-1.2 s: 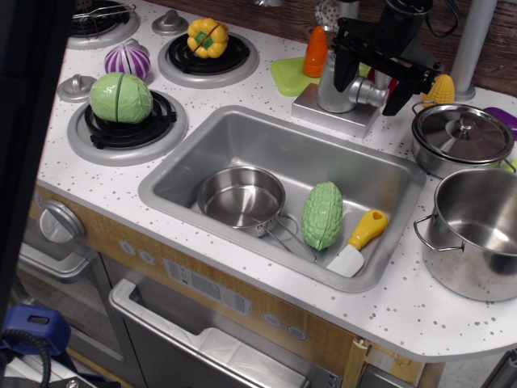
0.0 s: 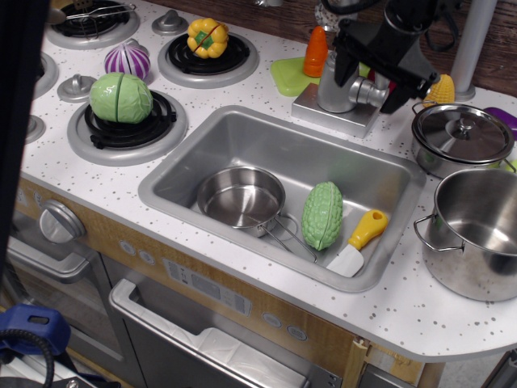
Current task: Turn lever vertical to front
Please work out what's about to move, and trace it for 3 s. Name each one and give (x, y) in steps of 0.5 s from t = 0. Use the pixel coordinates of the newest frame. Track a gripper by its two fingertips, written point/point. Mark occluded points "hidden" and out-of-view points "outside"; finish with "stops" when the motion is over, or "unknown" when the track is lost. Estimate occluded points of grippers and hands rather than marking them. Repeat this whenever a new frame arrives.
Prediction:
silver faucet lever: (379, 78) (379, 78) (379, 78) (377, 82) (375, 88) (373, 94) (370, 102)
black robot gripper: (339, 86)/(386, 112) (349, 75)/(390, 97) (358, 63)/(394, 81) (361, 69)/(392, 83) (359, 86)/(386, 95) (356, 98)/(384, 106) (353, 114)/(380, 120)

